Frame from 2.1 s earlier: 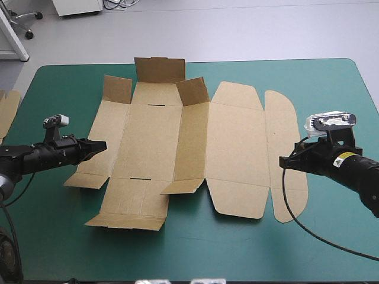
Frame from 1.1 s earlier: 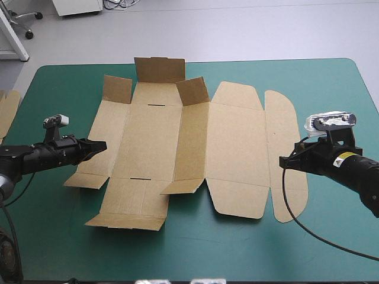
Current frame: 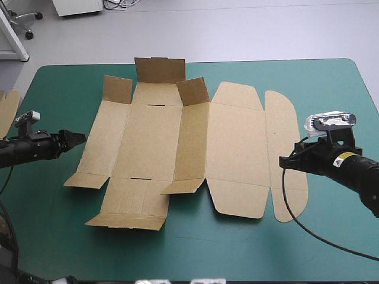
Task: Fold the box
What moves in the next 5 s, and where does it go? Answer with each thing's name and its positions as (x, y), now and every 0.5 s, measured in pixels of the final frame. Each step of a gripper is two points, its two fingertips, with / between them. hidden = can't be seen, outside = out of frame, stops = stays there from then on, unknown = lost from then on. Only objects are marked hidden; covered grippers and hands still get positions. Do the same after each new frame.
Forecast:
brown cardboard box: (192, 149) (192, 149) (192, 149) (192, 149) (192, 149) (191, 148) (187, 146) (194, 157) (181, 173) (185, 171) (190, 173)
left gripper: (85, 137)/(86, 140) (84, 141)/(82, 148) (82, 145)/(78, 155) (89, 148)/(85, 156) (97, 149)/(94, 155) (100, 147)/(97, 151) (93, 140)/(92, 143) (105, 139)/(103, 142) (98, 131)/(96, 135) (122, 132)/(118, 135) (141, 132)/(138, 134)

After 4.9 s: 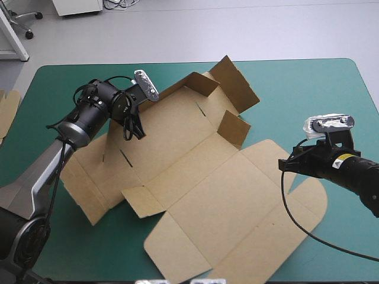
brown cardboard box: (195, 177) (177, 162) (186, 172) (177, 181) (175, 183) (176, 183) (173, 185) (172, 184) (174, 186) stops
left gripper: (144, 136)/(141, 138) (134, 123)/(130, 126) (142, 125)/(140, 127) (131, 133)/(130, 136) (133, 127)/(132, 131) (136, 124)/(135, 128) (127, 131)/(127, 135) (127, 128)/(126, 132) (133, 132)/(132, 136) stops
right gripper: (279, 162)/(279, 167) (279, 161)/(279, 166) (278, 160)/(278, 166) (277, 160)/(277, 166) (275, 159)/(275, 165) (270, 153)/(270, 159) (266, 153)/(266, 159) (259, 148)/(259, 154) (249, 107)/(249, 113) (237, 78)/(239, 85) (229, 72)/(235, 80)

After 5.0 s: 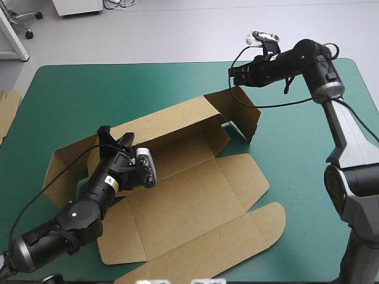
right gripper: (229, 72)/(235, 80) (228, 78)/(233, 88) (233, 82)/(240, 91) (228, 82)/(235, 91) (223, 82)/(231, 90) (219, 82)/(226, 89) (224, 82)/(232, 88) (224, 74)/(231, 80) (218, 75)/(224, 82) (218, 79)/(224, 86) (220, 83)/(227, 90)

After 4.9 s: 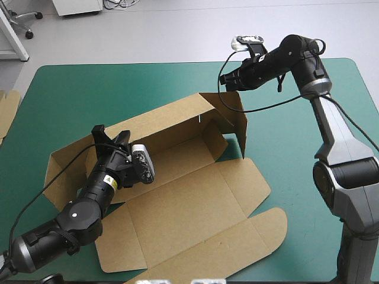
right gripper: (220, 80)/(227, 88) (221, 91)/(227, 97) (222, 102)/(227, 107) (223, 113)/(226, 118) (224, 125)/(226, 129) (218, 129)/(220, 133) (212, 134)/(214, 139) (211, 135)/(213, 139) (209, 135)/(211, 139) (207, 135)/(209, 140) (201, 135)/(204, 140)

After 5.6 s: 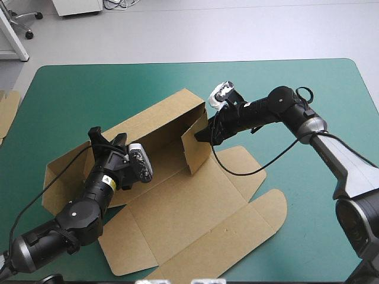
left gripper: (125, 134)/(124, 138) (123, 137)/(123, 141) (123, 138)/(122, 142) (122, 138)/(122, 142) (120, 137)/(120, 141) (121, 137)/(121, 141) (122, 137)/(122, 141) (122, 138)/(129, 151) (122, 140)/(137, 161) (121, 142)/(144, 170) (113, 128)/(142, 161)
right gripper: (195, 135)/(197, 140) (196, 135)/(199, 139) (192, 132)/(194, 137) (186, 130)/(189, 134) (181, 128)/(183, 133) (180, 120)/(182, 125) (187, 114)/(190, 117) stops

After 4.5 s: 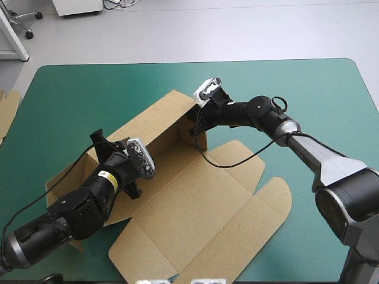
brown cardboard box: (171, 190) (172, 190) (172, 189) (178, 184) (190, 179) (197, 188) (194, 185) (195, 187) (195, 185) (193, 181) (192, 181)
left gripper: (121, 142)/(144, 170) (114, 128)/(142, 161) (75, 110)/(116, 138) (33, 104)/(82, 118) (38, 95)/(77, 107) (43, 84)/(74, 96) stops
right gripper: (186, 114)/(189, 117) (186, 113)/(189, 117) (187, 113)/(191, 116) (197, 104)/(201, 107) (215, 96)/(219, 96) (221, 107)/(226, 106) (214, 108)/(220, 107) (211, 108)/(217, 108) (208, 106)/(215, 108) (206, 101)/(213, 106) (209, 113)/(217, 120)

